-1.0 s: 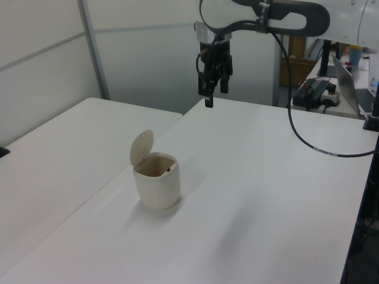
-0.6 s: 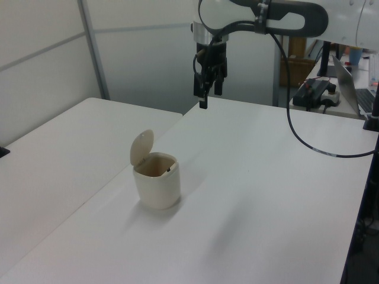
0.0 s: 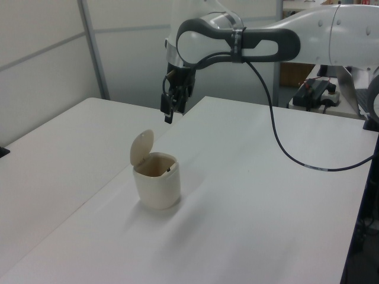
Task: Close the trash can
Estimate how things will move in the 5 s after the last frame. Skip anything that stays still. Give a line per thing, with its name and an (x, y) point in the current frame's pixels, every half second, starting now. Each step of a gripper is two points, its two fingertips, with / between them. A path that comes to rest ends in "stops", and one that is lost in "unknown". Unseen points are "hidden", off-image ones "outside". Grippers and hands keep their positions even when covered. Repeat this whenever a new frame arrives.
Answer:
cream trash can lid: (142, 148) (142, 148) (142, 148) (143, 148) (147, 152) (151, 159) (155, 164) stops
gripper: (182, 112)/(170, 122) (159, 115)/(155, 118) (145, 124)/(145, 124) (142, 132)/(142, 132) (150, 142)/(149, 142) (160, 153)/(159, 153) (164, 161)/(164, 161) (164, 162)/(164, 162) (164, 163)/(164, 163) (161, 157)/(161, 157) (184, 132)/(179, 137)

